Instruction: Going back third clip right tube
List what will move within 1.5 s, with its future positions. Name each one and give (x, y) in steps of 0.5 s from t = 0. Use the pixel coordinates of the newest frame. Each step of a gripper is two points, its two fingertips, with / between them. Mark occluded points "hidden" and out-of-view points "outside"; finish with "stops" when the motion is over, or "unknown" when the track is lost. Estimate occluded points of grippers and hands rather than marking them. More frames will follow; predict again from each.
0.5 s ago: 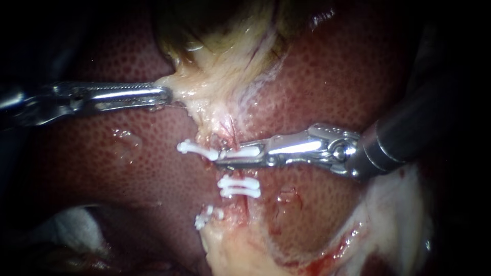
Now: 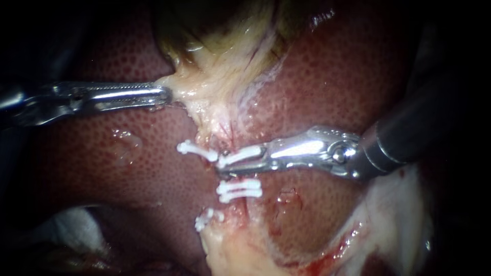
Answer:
left gripper: (170, 91)/(170, 100) (169, 91)/(169, 100) (167, 90)/(167, 98) (193, 100)/(193, 108)
right gripper: (223, 155)/(218, 172) (245, 140)/(240, 171) (290, 135)/(292, 174) (296, 138)/(298, 178)

